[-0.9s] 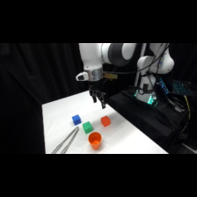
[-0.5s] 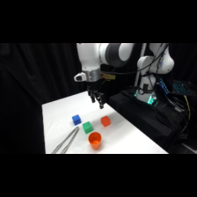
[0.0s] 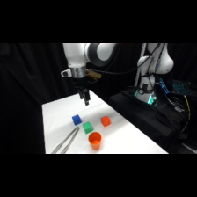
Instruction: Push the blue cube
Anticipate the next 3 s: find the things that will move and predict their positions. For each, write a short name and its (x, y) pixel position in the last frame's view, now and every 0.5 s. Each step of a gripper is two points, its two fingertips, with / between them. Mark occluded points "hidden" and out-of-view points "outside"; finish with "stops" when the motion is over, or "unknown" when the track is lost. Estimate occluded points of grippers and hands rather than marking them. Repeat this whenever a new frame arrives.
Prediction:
black robot gripper: (82, 98)/(87, 104) (73, 99)/(76, 105) (73, 105)/(75, 110) (74, 109)/(76, 115) (75, 113)/(77, 118) (76, 107)/(79, 112) (76, 98)/(81, 104)

